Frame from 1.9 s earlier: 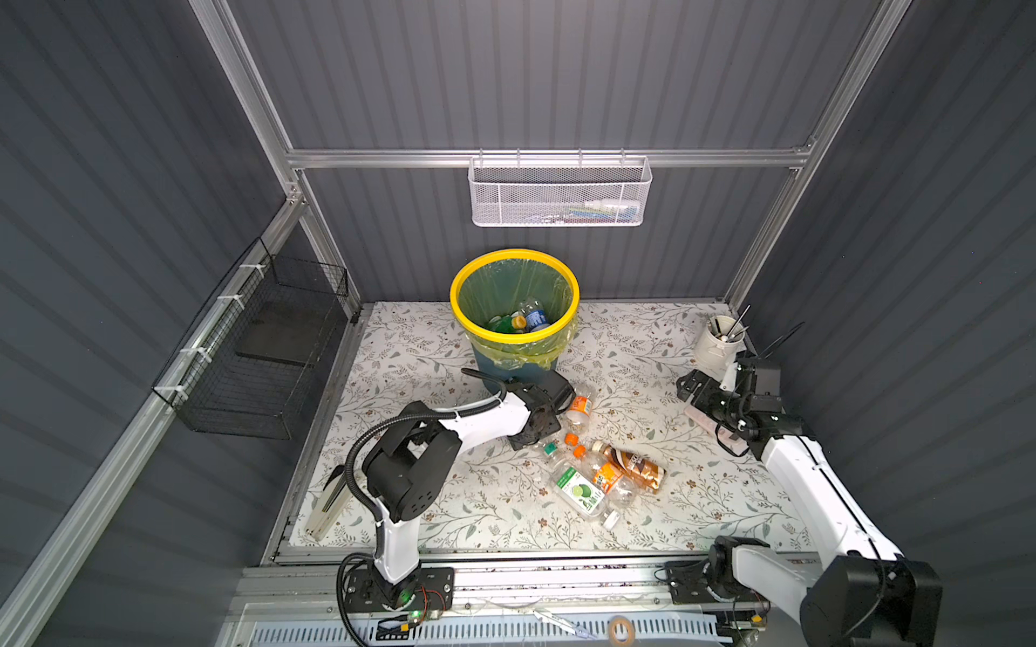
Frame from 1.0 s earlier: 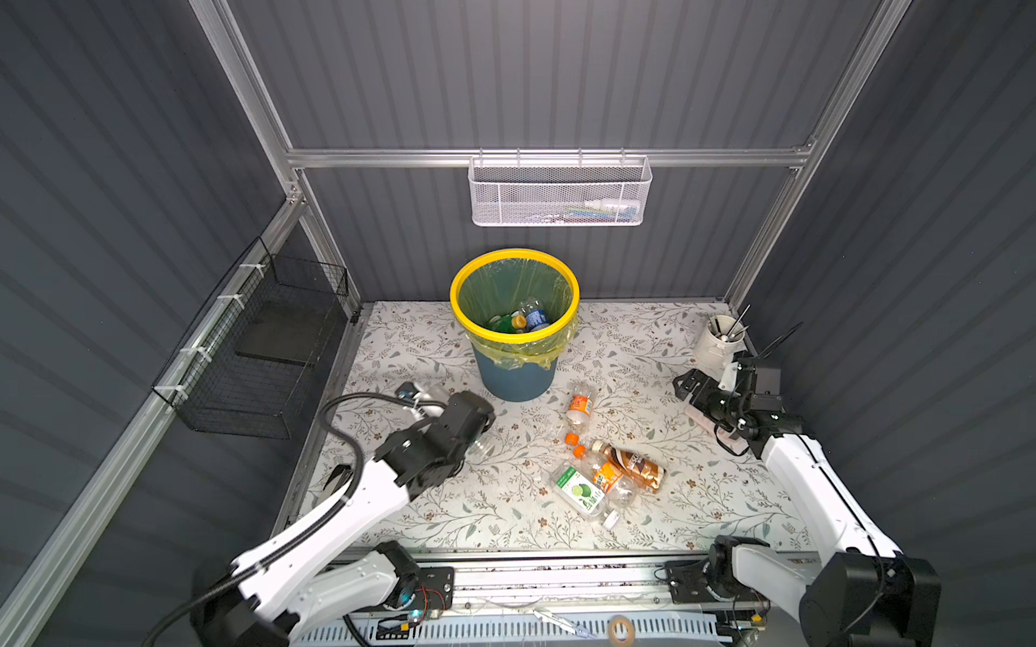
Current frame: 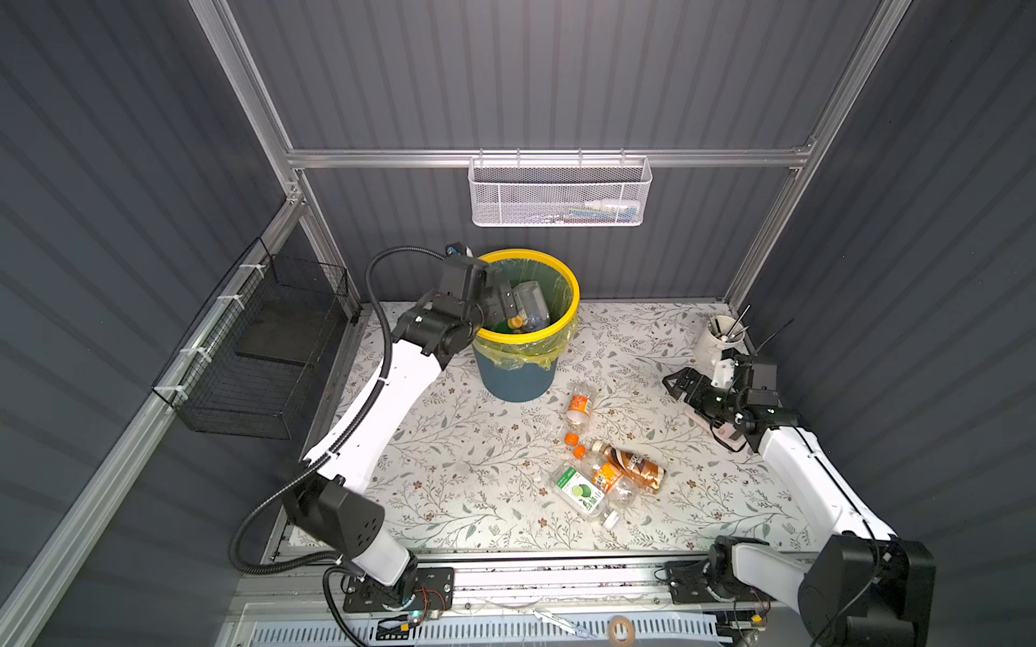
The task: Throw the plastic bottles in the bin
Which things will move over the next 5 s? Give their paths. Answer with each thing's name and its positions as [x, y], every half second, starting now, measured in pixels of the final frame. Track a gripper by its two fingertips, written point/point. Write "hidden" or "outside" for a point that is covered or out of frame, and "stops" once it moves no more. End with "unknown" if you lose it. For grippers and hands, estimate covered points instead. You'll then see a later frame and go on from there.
small orange-label bottle: [578, 411] [578, 411] [578, 411] [583, 409] [590, 407] [617, 387] [569, 358] [521, 329] [492, 312] stops
left gripper: [512, 291]/[510, 322] [480, 348]/[483, 369] [470, 385]/[472, 402] [473, 394]/[474, 410] [478, 398]/[479, 414] [481, 400]/[482, 416] [484, 399]/[485, 415] [487, 398]/[489, 414] [491, 399]/[491, 415] [499, 416]/[500, 432] [503, 436]/[505, 452]
right gripper: [662, 378]/[673, 398] [639, 385]/[650, 401] [601, 387]/[611, 401] [591, 389]/[603, 404] [589, 392]/[603, 407] [612, 372]/[628, 391] [614, 332]/[631, 352] [616, 291]/[633, 313] [624, 325]/[639, 345] [625, 417]/[636, 437] [614, 452]/[621, 476]

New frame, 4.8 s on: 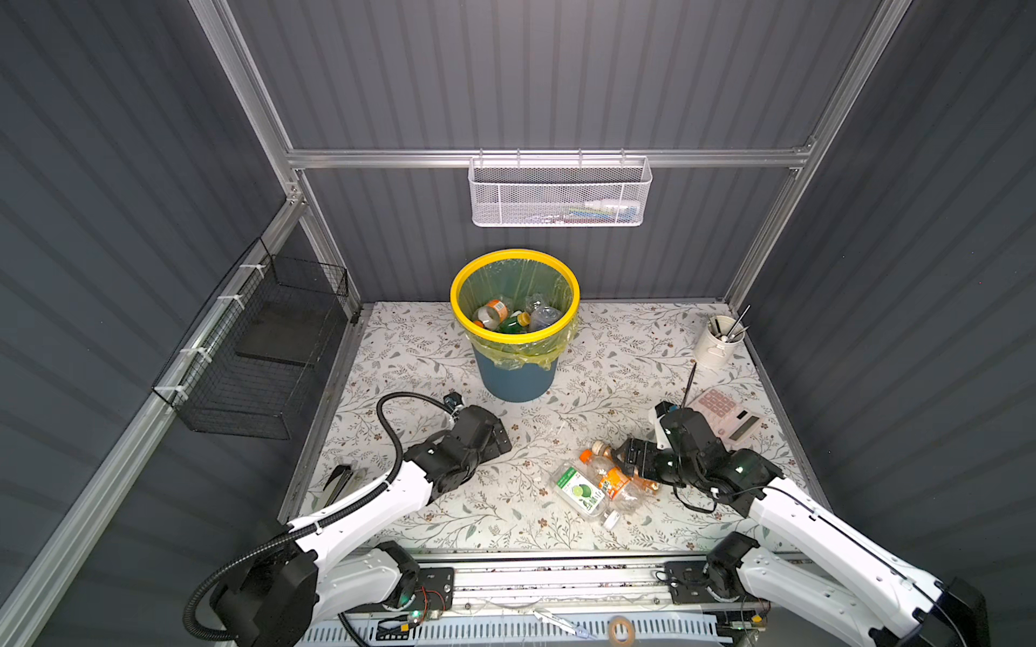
clear bottle with orange cap: [612, 479] [614, 476] [616, 468] [619, 436] [640, 361] [652, 328] [616, 322] [523, 307] [505, 304] stops
brown-label bottle: [628, 467] hidden hidden hidden [628, 385] [619, 377] [605, 366] [593, 359] [584, 355] [575, 356] [573, 360]
right gripper: [617, 450]/[625, 472] [610, 455]/[615, 481] [606, 455]/[607, 483] [608, 432]/[610, 457] [627, 360]/[635, 379] [635, 328]/[647, 345] [622, 313]/[636, 332] [591, 275]/[606, 295] [601, 312]/[602, 332] [587, 320]/[589, 339] [578, 328]/[586, 349]

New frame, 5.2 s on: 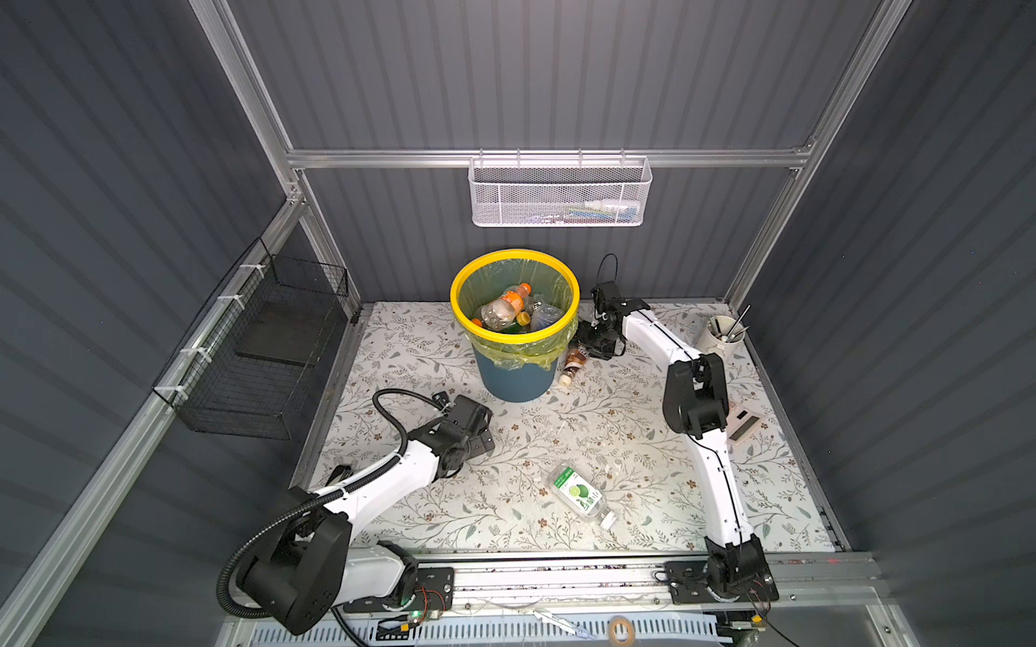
brown-label bottle: [573, 362] [601, 369] [607, 323] [564, 289] [537, 317] stops
green-label bottle with white cap: [581, 493] [581, 493] [581, 493] [581, 493] [581, 493] [581, 493] [587, 481] [602, 450] [617, 418] [606, 335] [578, 217]
right gripper: [576, 333]/[586, 354] [600, 343]/[613, 361] [607, 303]/[624, 323] [581, 256]/[602, 279] [591, 313]/[610, 335] [599, 422]/[610, 447] [591, 461]/[599, 490] [598, 436]/[607, 461] [606, 411]/[615, 432] [593, 330]/[606, 351] [567, 211]/[586, 236]

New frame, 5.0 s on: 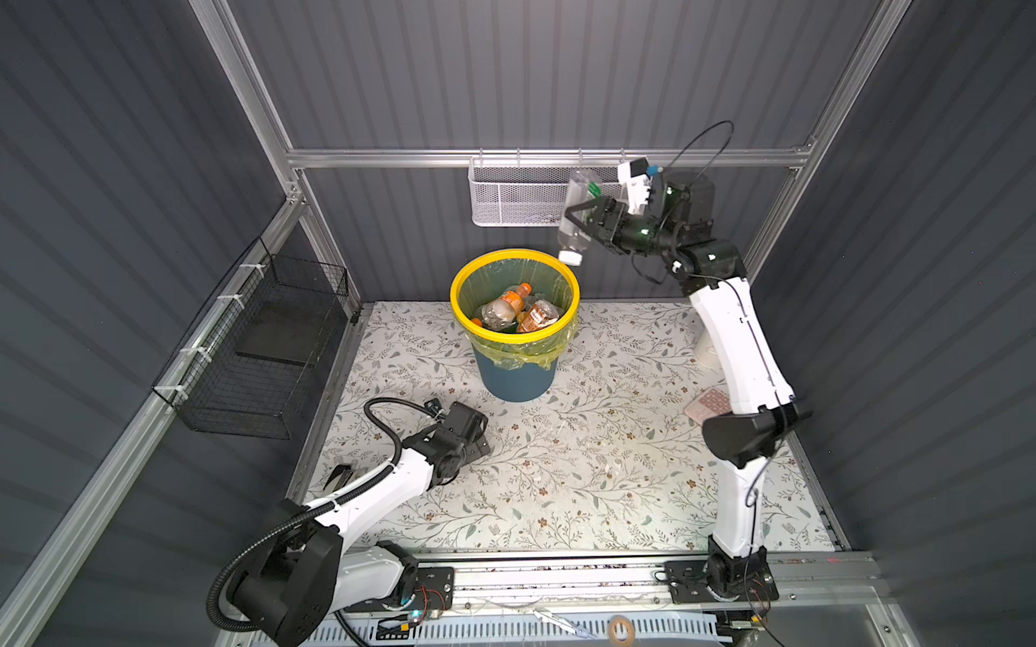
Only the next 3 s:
green-label bottle with white cap: [578, 217] [512, 309] stops
left gripper: [487, 442]/[482, 458] [490, 442]/[486, 458] [486, 432]/[481, 446] [465, 416]/[465, 435] [445, 401]/[448, 423] stops
right gripper: [567, 210]/[586, 236] [599, 265]/[620, 285] [652, 378]/[656, 401] [660, 380]/[661, 404] [667, 382]/[666, 407] stops

